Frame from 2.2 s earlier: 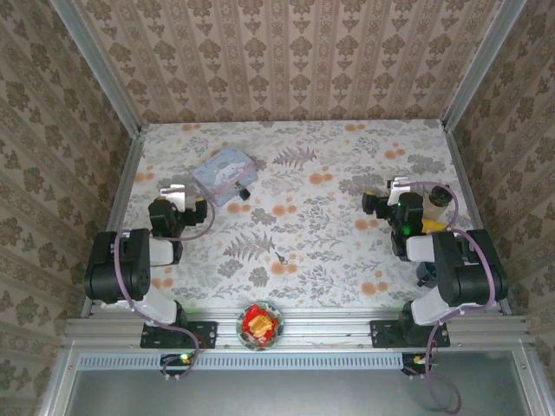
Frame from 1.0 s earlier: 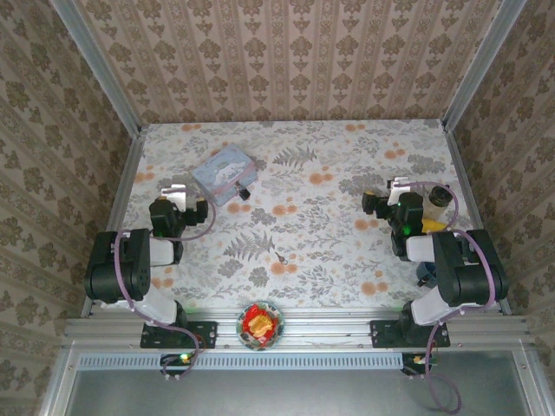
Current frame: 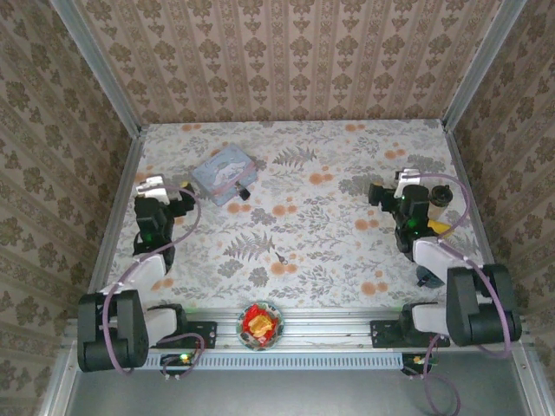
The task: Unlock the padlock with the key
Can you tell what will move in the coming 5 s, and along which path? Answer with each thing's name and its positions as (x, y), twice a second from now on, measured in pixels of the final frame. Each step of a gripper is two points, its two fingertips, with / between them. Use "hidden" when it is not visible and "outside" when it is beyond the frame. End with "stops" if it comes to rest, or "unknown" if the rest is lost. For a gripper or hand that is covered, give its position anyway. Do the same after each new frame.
small silver key: (280, 257) (280, 257) (280, 257) hidden hidden hidden hidden hidden hidden hidden (283, 212)
robot's left gripper: (153, 190)/(184, 183) (184, 211)/(212, 204) (179, 227)/(206, 216) (180, 230)/(206, 219) (179, 230)/(206, 219) (179, 230)/(205, 218) (179, 230)/(205, 218) (182, 230)/(207, 219) (192, 220)/(216, 211) (232, 200)/(243, 201) (266, 201)/(270, 206)
robot's right gripper: (378, 184)/(409, 186) (348, 197)/(379, 198) (294, 240)/(310, 238) (277, 257)/(286, 256) (282, 262)/(291, 260) (280, 262)/(288, 260) (282, 261)/(285, 260) (282, 260)/(283, 260) (282, 251)/(282, 251) (292, 226)/(292, 226) (285, 218)/(285, 218)

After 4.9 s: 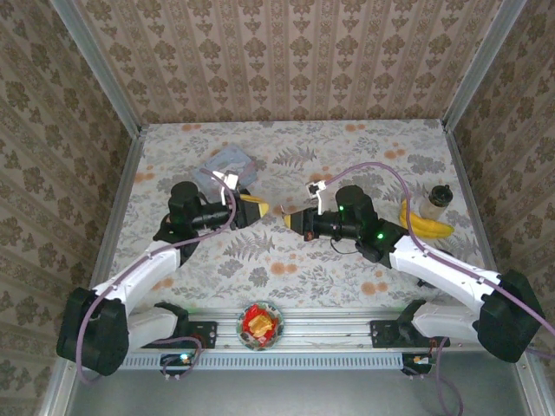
small silver key: (284, 212) (281, 213) (279, 213) (277, 212) (275, 212) (273, 211) (271, 207) (271, 206) (281, 206) (292, 206) (310, 216)
robot's left gripper: (264, 201)/(268, 206) (275, 206)/(278, 211) (277, 204)/(279, 207) (278, 204)/(279, 206) (277, 203)/(278, 203) (273, 201)/(273, 202) (271, 199)/(272, 199) (270, 194)/(270, 194) (270, 193)/(270, 193) (251, 178)/(260, 185) (236, 193)/(263, 187)
robot's right gripper: (286, 219)/(286, 219) (282, 219)/(282, 218) (281, 219)/(281, 219) (281, 219)/(281, 219) (281, 221)/(286, 219) (279, 216)/(283, 211) (270, 213)/(273, 209) (271, 212)/(273, 209) (272, 210)/(272, 210) (284, 210)/(284, 210) (311, 224)/(312, 224)

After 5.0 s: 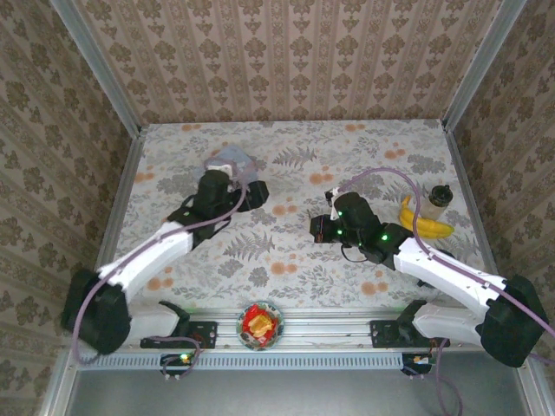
small silver key: (310, 216) (313, 218) (313, 216) (311, 214) (311, 214) (310, 214) (313, 217) (328, 231) (333, 238) (326, 238) (310, 240)
light blue tin box: (225, 175) (225, 175) (224, 174) (223, 173) (222, 173) (222, 172) (233, 176) (275, 191) (277, 193) (278, 192) (283, 192)
robot's left gripper: (236, 193)/(263, 187) (237, 197)/(265, 192) (230, 195)/(251, 188) (222, 199)/(239, 193) (221, 198)/(238, 191) (226, 196)/(236, 193) (238, 198)/(246, 197) (272, 222)/(285, 224) (272, 221)/(286, 223) (274, 219)/(283, 220) (287, 222)/(296, 220)
robot's right gripper: (311, 224)/(311, 224) (315, 224)/(315, 224) (316, 221)/(317, 221) (313, 222)/(313, 222) (312, 223)/(312, 223) (312, 223)/(312, 223) (312, 224)/(313, 224) (331, 241)/(332, 241) (335, 245)/(335, 245) (328, 243)/(328, 244) (312, 250)/(312, 250)

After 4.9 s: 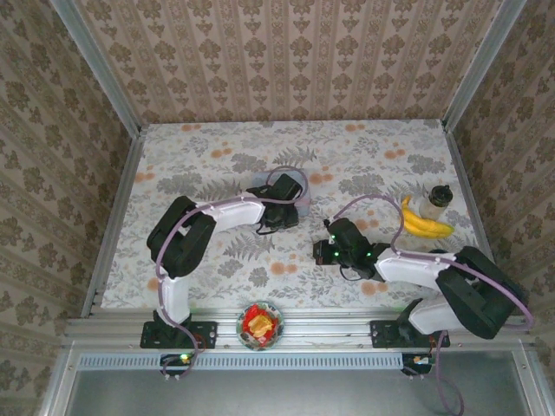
small silver key: (313, 241) (300, 237) (297, 234) (302, 234) (302, 233) (301, 231) (300, 229) (303, 228) (305, 227) (308, 226) (312, 224)
light blue tin box: (282, 192) (289, 192) (289, 192) (289, 192) (289, 192) (289, 192) (289, 192) (291, 192) (293, 192) (295, 192) (298, 192)
robot's left gripper: (284, 221)/(293, 220) (294, 222)/(302, 219) (294, 221)/(302, 218) (294, 221)/(302, 218) (294, 221)/(302, 218) (294, 221)/(302, 218) (295, 221)/(302, 218) (299, 220)/(306, 217) (299, 221)/(307, 217) (302, 218)/(310, 214) (305, 219)/(312, 214)
robot's right gripper: (315, 250)/(315, 250) (302, 245)/(302, 245) (298, 241)/(298, 241) (304, 241)/(304, 242) (303, 241)/(303, 241) (302, 239)/(302, 239) (302, 237)/(302, 238) (308, 234)/(308, 235) (307, 235)/(307, 235) (308, 233)/(308, 233) (313, 232)/(314, 232)

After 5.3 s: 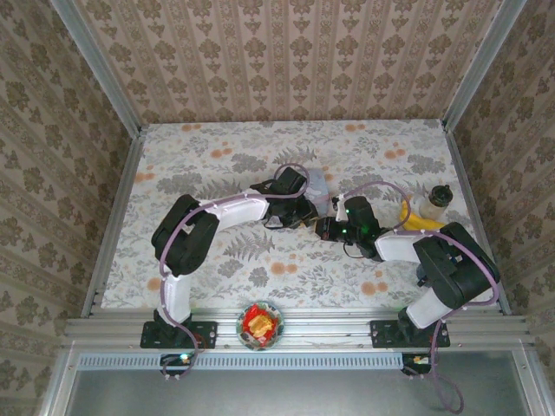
small silver key: (314, 224) (321, 229) (321, 237) (314, 231) (312, 228) stops
robot's right gripper: (316, 225)/(316, 225) (322, 232)/(322, 232) (322, 241)/(322, 241) (315, 235)/(315, 235) (314, 234)/(315, 234) (315, 231)/(316, 231) (314, 233)/(314, 233) (314, 235)/(314, 235) (315, 232)/(315, 232) stops

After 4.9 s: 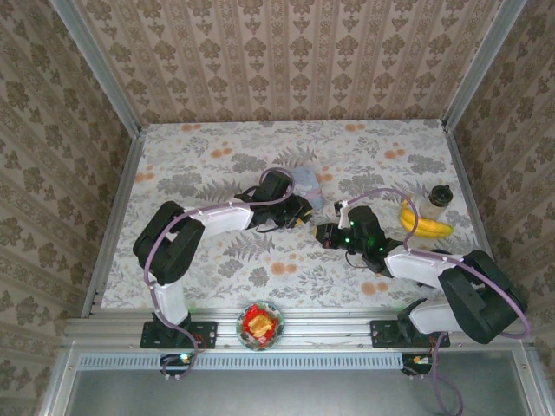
small silver key: (312, 226) (312, 226) (312, 226) (312, 225) (312, 225) (312, 223) (311, 221) (310, 220) (309, 217) stops
robot's right gripper: (315, 231)/(315, 231) (315, 233)/(315, 233) (315, 233)/(315, 233) (314, 231)/(315, 231) (315, 230)/(316, 230) (316, 229)/(316, 229) (314, 226)/(315, 226) (314, 226)/(314, 226) (310, 225)/(310, 225) stops

